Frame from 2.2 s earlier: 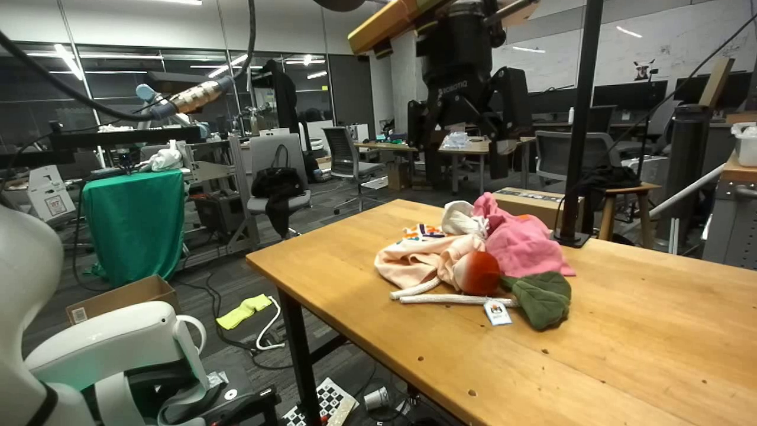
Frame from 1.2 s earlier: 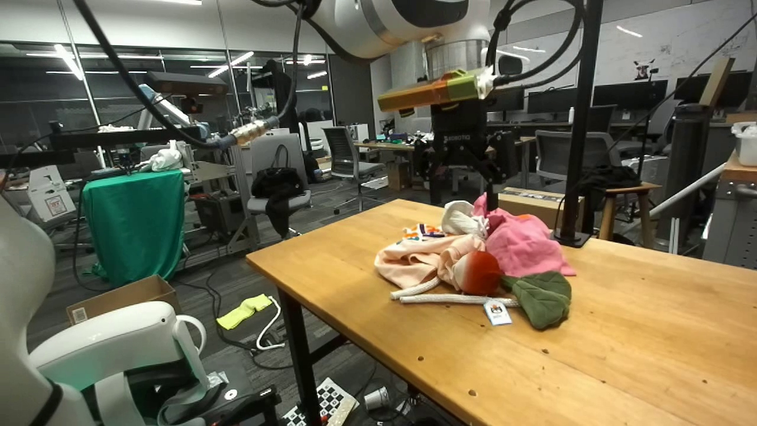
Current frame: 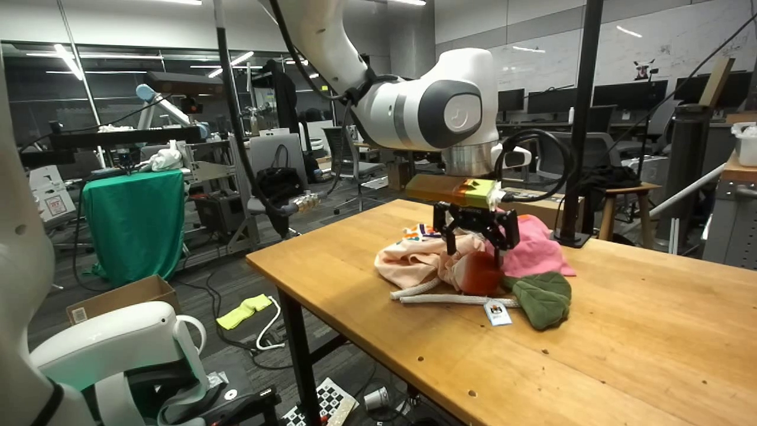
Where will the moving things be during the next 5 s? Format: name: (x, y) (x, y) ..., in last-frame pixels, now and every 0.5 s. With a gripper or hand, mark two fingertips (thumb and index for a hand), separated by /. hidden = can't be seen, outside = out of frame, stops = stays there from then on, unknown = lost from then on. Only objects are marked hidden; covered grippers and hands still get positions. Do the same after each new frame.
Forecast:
red plush radish with green leaves: (512, 288) (517, 289) (523, 291) (541, 297) (560, 304) (590, 311) (645, 321) (699, 331) hidden hidden hidden
thick white rope: (461, 290) (463, 291) (468, 296) (481, 301) (494, 306) (511, 309) (536, 306) (562, 304) (570, 303) stops
gripper: (498, 266)/(454, 254) (513, 268)/(468, 259) (517, 279)/(469, 268) (530, 283)/(479, 273) (562, 283)/(507, 275) (557, 300)/(525, 294) (572, 295)/(561, 293) (667, 312)/(653, 311) outside outside outside

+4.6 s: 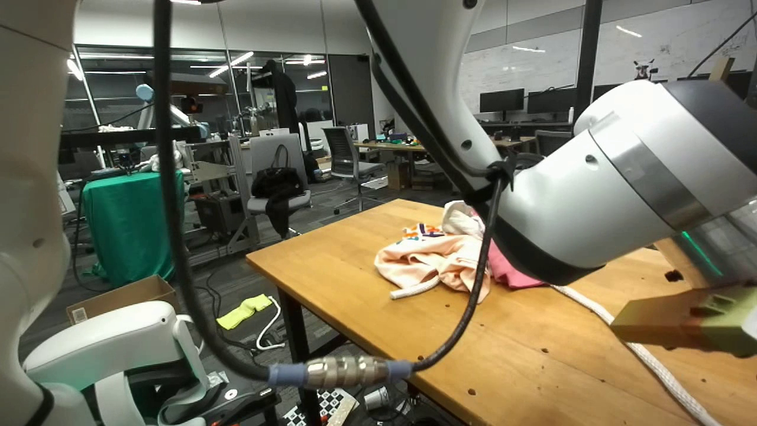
human hand: outside outside outside outside outside outside (34, 188)/(52, 191) (42, 199)/(62, 201) (47, 204)/(63, 206) (50, 208)/(64, 210) (52, 212)/(65, 215)
gripper: outside outside outside (751, 279)/(672, 287) (625, 248)/(574, 257) (540, 255)/(498, 260) (517, 239)/(476, 245) (522, 237)/(481, 242) (544, 231)/(501, 236) (549, 238)/(506, 243) (528, 250)/(485, 250)

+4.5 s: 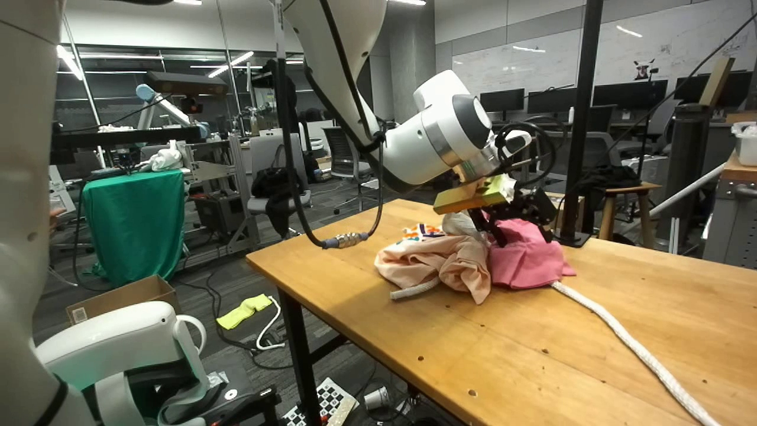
pink cloth: (525, 253) (521, 253) (517, 253) (519, 254) (526, 256) (537, 256) (568, 250) (605, 236) (628, 217) (652, 198) (661, 186)
thin white cord: hidden hidden hidden hidden hidden (490, 239) (507, 246) (522, 252) (528, 256) (534, 261) (535, 262)
gripper: (548, 239)/(505, 244) (526, 250)/(483, 250) (516, 252)/(473, 247) (527, 259)/(483, 254) (539, 265)/(500, 259) (538, 268)/(526, 266) (567, 242)/(563, 242) (614, 188)/(609, 188) (632, 154)/(627, 154) (647, 143)/(642, 144) (652, 129)/(647, 130)

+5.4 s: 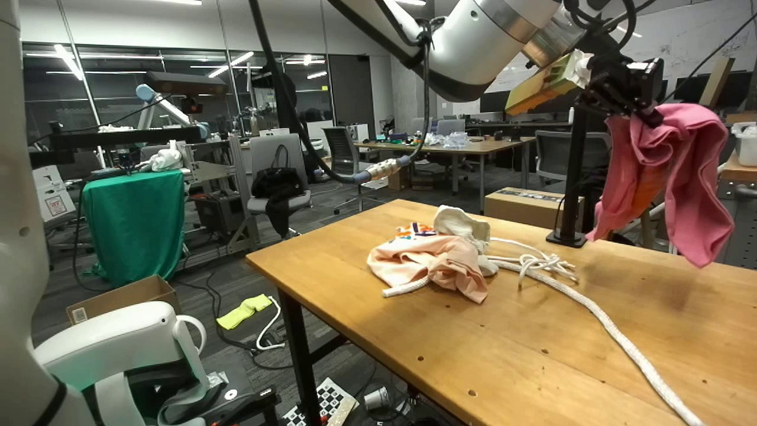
pink cloth: (665, 178) (695, 188) (726, 199) (705, 282) stops
human hand: outside outside outside outside outside outside outside (24, 168)/(49, 168) (29, 174)/(57, 172) (33, 178)/(59, 177) (39, 172)/(61, 169)
gripper: (659, 122)/(654, 123) (701, 125)/(695, 127) outside/(747, 137) outside/(725, 143) (710, 132)/(648, 158) (604, 161)/(555, 184) (541, 191)/(494, 210) (483, 219)/(436, 229) (447, 229)/(403, 232) (441, 237)/(402, 237) (423, 244)/(387, 243)

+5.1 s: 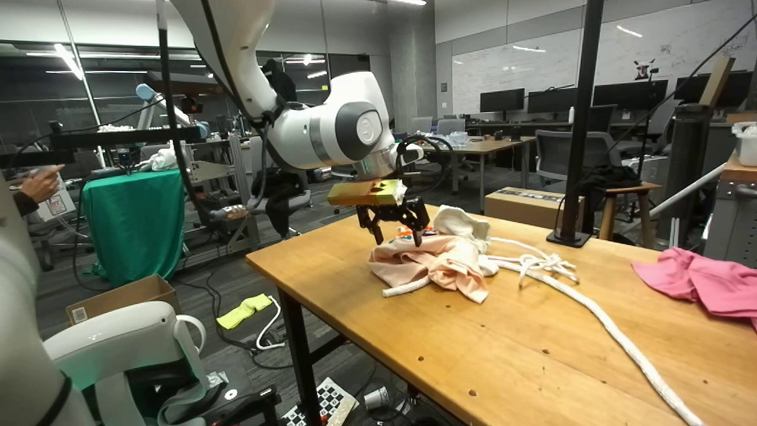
peach cloth with colourful print: (429, 259) (429, 259) (430, 260) (431, 261) (438, 261) (445, 260) (452, 259) (440, 237) (425, 212) (406, 194) (386, 179)
off-white cloth: (462, 234) (462, 234) (462, 234) (462, 234) (469, 234) (476, 234) (484, 234) (485, 237) stops
thin white cord: (535, 262) (535, 262) (535, 262) (535, 262) (541, 262) (548, 262) (556, 263) stops
human hand: (40, 170)/(62, 167) (56, 183)/(77, 179) (63, 190)/(83, 187) (65, 194)/(85, 193) (59, 187)/(79, 187) (51, 176)/(72, 178) (44, 166)/(65, 169) (45, 136)/(66, 139) (48, 103)/(68, 106) (60, 93)/(82, 96) (74, 90)/(99, 93)
gripper: (418, 243)/(382, 242) (414, 242)/(378, 244) (427, 247)/(392, 250) (433, 253)/(399, 258) (435, 256)/(410, 260) (429, 255)/(424, 256) (432, 245)/(429, 246) (436, 206)/(433, 207) (424, 163)/(421, 164) (404, 137)/(401, 139) (383, 127)/(380, 129)

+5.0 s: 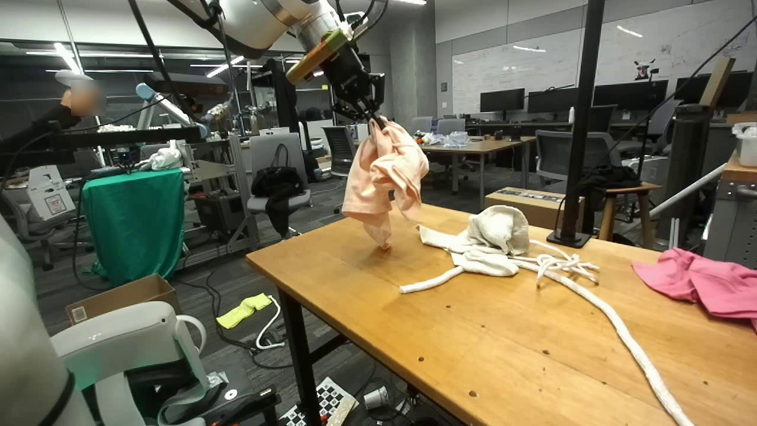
peach cloth with colourful print: (386, 179) (369, 181) (366, 175) (376, 176) (388, 179) (392, 195) (393, 215) stops
human hand: (74, 90)/(99, 93) (85, 99)/(107, 101) (100, 108)/(116, 110) (106, 114)/(121, 116) (111, 120)/(126, 122) (102, 133)/(119, 134) (88, 148)/(106, 149) (94, 166)/(114, 166) (104, 184)/(124, 183) (105, 194)/(125, 194) (106, 199)/(127, 200)
gripper: (383, 127)/(380, 129) (367, 135)/(364, 136) (363, 134)/(360, 135) (373, 140)/(371, 140) (386, 146)/(384, 146) (390, 149)/(379, 148) (406, 152)/(385, 153) (450, 171)/(426, 175) (477, 198)/(450, 202) (491, 212)/(463, 216) (501, 225)/(472, 229)

